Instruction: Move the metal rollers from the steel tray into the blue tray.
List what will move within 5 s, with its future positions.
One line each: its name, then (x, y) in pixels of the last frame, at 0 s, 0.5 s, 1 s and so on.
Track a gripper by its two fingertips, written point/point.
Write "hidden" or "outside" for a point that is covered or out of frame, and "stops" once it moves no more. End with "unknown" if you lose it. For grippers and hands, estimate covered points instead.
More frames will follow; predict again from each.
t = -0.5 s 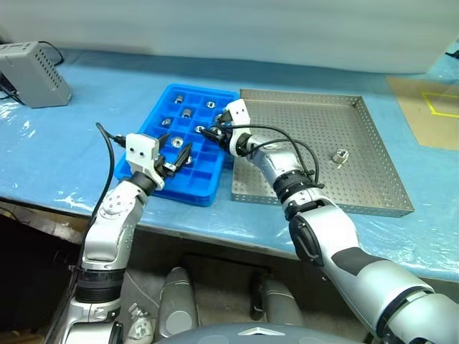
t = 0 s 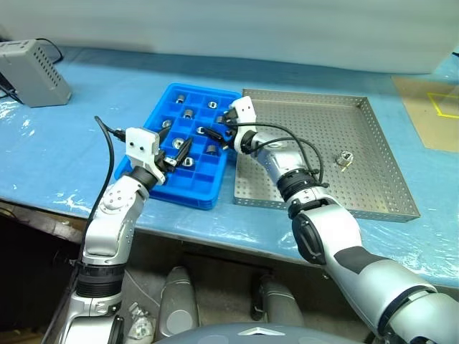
metal roller: (345, 158) hidden hidden hidden hidden hidden hidden (221, 150) (213, 163) (209, 170) (207, 181)
metal roller: (212, 150) hidden hidden hidden (204, 150) (205, 150) hidden hidden (219, 149) (217, 150) (221, 149)
left gripper: (170, 127)/(191, 138) (186, 125)/(207, 137) (203, 124)/(222, 135) (206, 124)/(225, 135) (208, 126)/(227, 137) (209, 126)/(228, 138) (189, 136)/(208, 150) (163, 147)/(182, 166) (143, 147)/(164, 166) (147, 163)/(167, 183) (160, 118)/(184, 134)
right gripper: (202, 129)/(219, 120) (247, 123)/(268, 115) (293, 118)/(316, 110) (302, 127)/(324, 120) (305, 140)/(325, 134) (308, 147)/(320, 143) (268, 149)/(277, 142) (224, 154)/(229, 144) (201, 170)/(204, 158) (196, 178)/(198, 164) (205, 156)/(214, 140)

